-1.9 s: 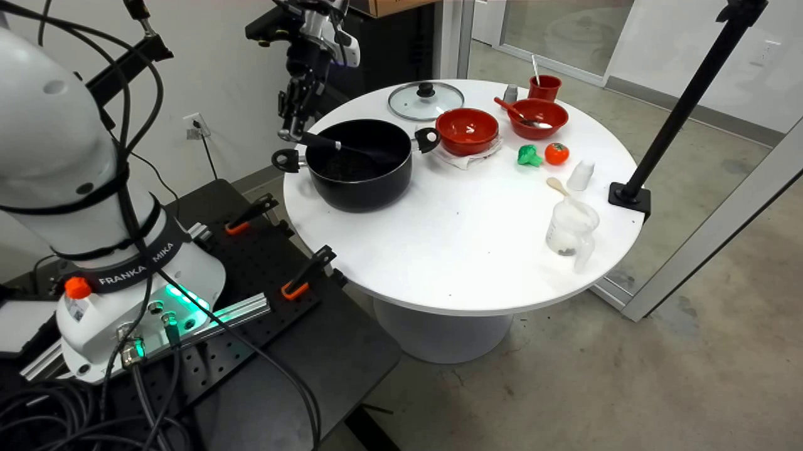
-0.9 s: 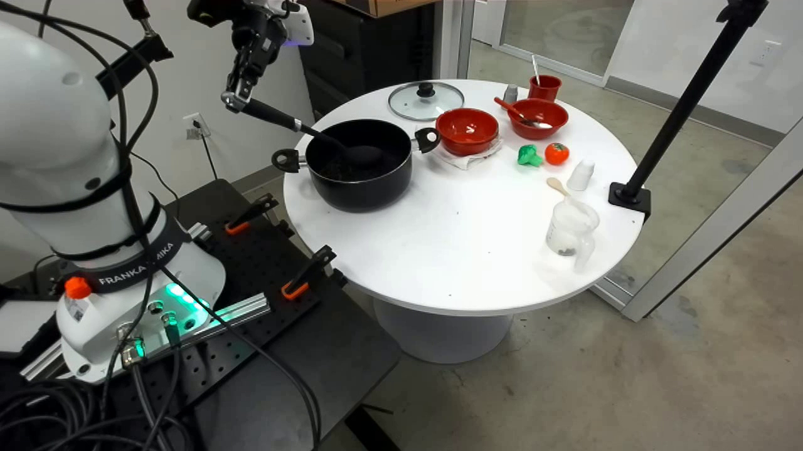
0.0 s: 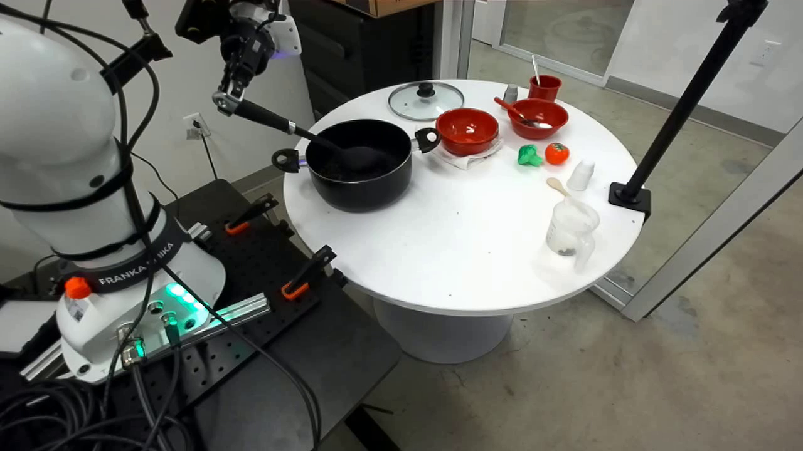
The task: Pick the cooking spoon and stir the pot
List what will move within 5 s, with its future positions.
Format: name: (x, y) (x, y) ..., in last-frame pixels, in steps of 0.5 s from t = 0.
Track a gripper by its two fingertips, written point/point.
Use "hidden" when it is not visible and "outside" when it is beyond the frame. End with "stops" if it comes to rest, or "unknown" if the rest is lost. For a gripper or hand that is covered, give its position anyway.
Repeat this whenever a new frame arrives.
black cooking spoon: (297, 130) (313, 120) (331, 112) (368, 128) (408, 155) (431, 173) (453, 190) (470, 199) (478, 197) (485, 198) (489, 201)
gripper: (237, 101)/(230, 113) (244, 100)/(237, 110) (272, 96)/(265, 102) (312, 124)/(302, 121) (359, 166)/(348, 158) (404, 184)/(391, 177) (428, 211)/(415, 203) (429, 235)/(417, 227) (436, 236)/(426, 227) (439, 238)/(429, 230) (445, 243)/(427, 226)

